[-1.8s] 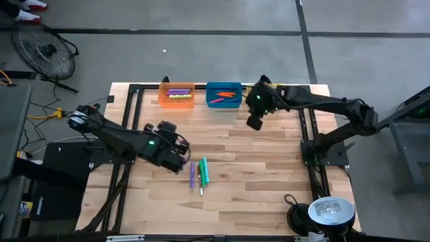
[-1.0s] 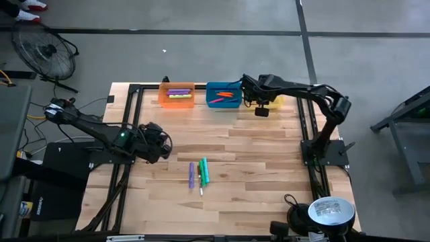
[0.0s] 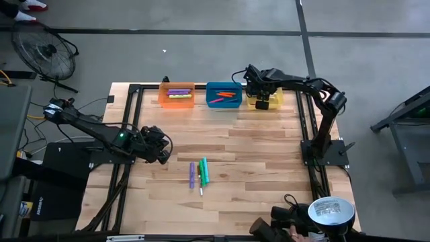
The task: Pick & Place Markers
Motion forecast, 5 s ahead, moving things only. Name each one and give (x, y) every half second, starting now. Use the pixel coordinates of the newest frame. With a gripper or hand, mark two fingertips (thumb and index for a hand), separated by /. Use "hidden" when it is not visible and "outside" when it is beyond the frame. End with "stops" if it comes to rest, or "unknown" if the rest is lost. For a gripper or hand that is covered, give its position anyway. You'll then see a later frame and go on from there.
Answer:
robot's left gripper: (169, 142)/(169, 143) (169, 142)/(170, 143) (172, 143)/(172, 144) (174, 145)/(175, 145) (177, 147)/(178, 148) (183, 157)/(184, 157) (188, 167)/(189, 167) (191, 169)/(191, 169) (190, 173)/(190, 173) (190, 175)/(190, 176) (197, 173)/(198, 174)
robot's right gripper: (262, 95)/(263, 91) (258, 95)/(260, 92) (249, 94)/(251, 92) (242, 100)/(244, 97) (236, 120)/(237, 117) (238, 137)/(239, 134) (245, 147)/(246, 144) (250, 165)/(251, 161) (258, 159)/(258, 157) (264, 158)/(264, 158) (265, 160)/(265, 158)

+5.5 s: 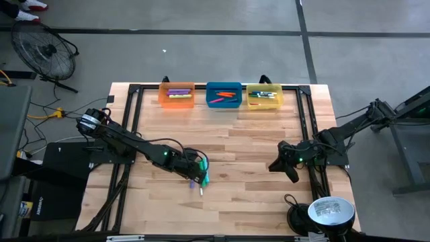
purple marker: (192, 175) (192, 175) (192, 175) (191, 175) (191, 175) (191, 174) (190, 174) hidden hidden (189, 119) hidden
robot's left gripper: (198, 173)/(199, 173) (195, 172)/(200, 174) (190, 173)/(197, 175) (188, 177)/(196, 178) (184, 178)/(191, 180) (186, 179)/(188, 180) (185, 174)/(188, 175) (199, 165)/(201, 166) (206, 145)/(208, 146) (184, 122)/(186, 124) (179, 115)/(179, 117)

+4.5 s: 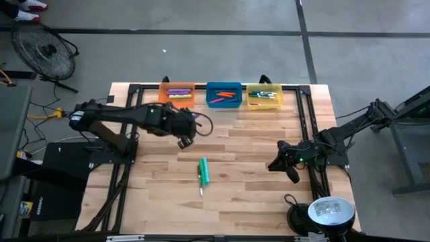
purple marker: (189, 119) hidden hidden hidden hidden (180, 97) (180, 99) hidden (179, 100) stops
hand on the right: outside outside outside outside outside (169, 218)/(163, 219) (164, 232)/(158, 233) outside outside outside outside
robot's left gripper: (184, 122)/(186, 124) (179, 115)/(179, 117) (176, 102)/(176, 105) (179, 95)/(179, 98) (176, 95)/(176, 97) (175, 94)/(176, 99) (174, 90)/(176, 94) (177, 99)/(179, 105) (186, 127)/(186, 132) (193, 152)/(190, 158) (207, 184)/(202, 189)

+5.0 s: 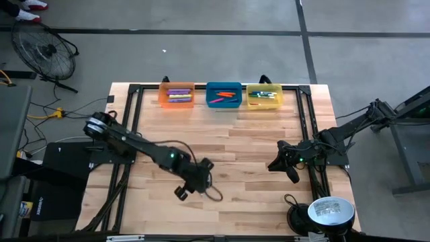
robot's left gripper: (207, 184)/(202, 189) (205, 190)/(199, 193) (200, 191)/(194, 193) (203, 194)/(198, 195) (205, 191)/(200, 192) (203, 187)/(198, 188) (201, 186)/(196, 187) (197, 186)/(195, 187) (196, 188)/(195, 189) (200, 187)/(200, 188) (214, 181)/(214, 181)
robot's right gripper: (268, 171)/(268, 169) (268, 171)/(268, 169) (268, 171)/(268, 169) (268, 170)/(268, 169) (268, 171)/(268, 169) (268, 171)/(268, 169) (268, 171)/(268, 169) (268, 171)/(268, 169) (268, 171)/(268, 169) (269, 171)/(268, 168) (263, 161)/(263, 158)

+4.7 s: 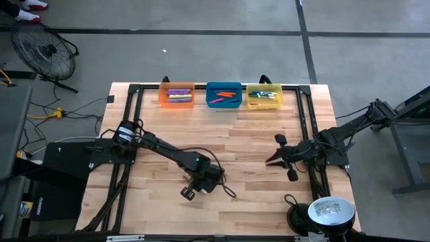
green marker: hidden hidden hidden hidden (237, 154) (248, 150) (257, 146) (266, 142) (275, 138) (284, 134) (292, 130)
turquoise marker: hidden hidden hidden (234, 155) (245, 152) (255, 147) (265, 143) (274, 138) (283, 134) (290, 131) (296, 128)
brown pencil with white cap: (195, 185) (201, 186) (206, 187) (212, 188) hidden hidden hidden hidden hidden hidden hidden
robot's left gripper: (202, 186)/(202, 187) (222, 177)/(222, 177) (222, 167)/(222, 167) (220, 172)/(217, 177) (217, 182)/(213, 189) (218, 177)/(215, 185) (215, 178)/(212, 185) (216, 181)/(215, 183) (217, 180)/(217, 180) (223, 167)/(223, 168) (229, 157)/(229, 157)
robot's right gripper: (266, 166)/(265, 164) (263, 161)/(262, 159) (262, 160)/(262, 158) (262, 160)/(262, 158) (262, 161)/(262, 158) (261, 162)/(261, 159) (262, 164)/(261, 161) (262, 164)/(262, 161) (262, 163)/(262, 161) (261, 160)/(261, 158) (260, 154)/(260, 152)

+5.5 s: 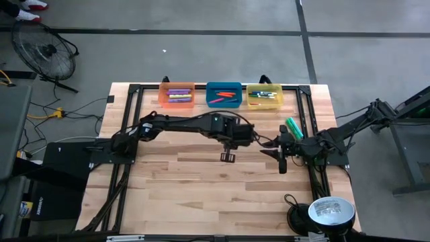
brown pencil with white cap: hidden hidden hidden hidden hidden hidden hidden hidden (267, 113) (273, 102) (274, 98)
robot's left gripper: (235, 142)/(235, 143) (240, 141)/(239, 142) (240, 141)/(240, 142) (240, 141)/(240, 142) (240, 141)/(240, 142) (240, 139)/(240, 144) (236, 136)/(236, 140) (225, 133)/(224, 138) (224, 122)/(224, 126) (230, 115)/(229, 120) (229, 113)/(227, 117)
robot's right gripper: (260, 151)/(260, 146) (253, 150)/(253, 140) (246, 150)/(246, 141) (246, 147)/(246, 142) (246, 145)/(246, 144) (246, 146)/(246, 145) (247, 143)/(247, 142) (251, 133)/(252, 133) (269, 115)/(269, 114) (272, 104)/(273, 104) (264, 100)/(265, 101)

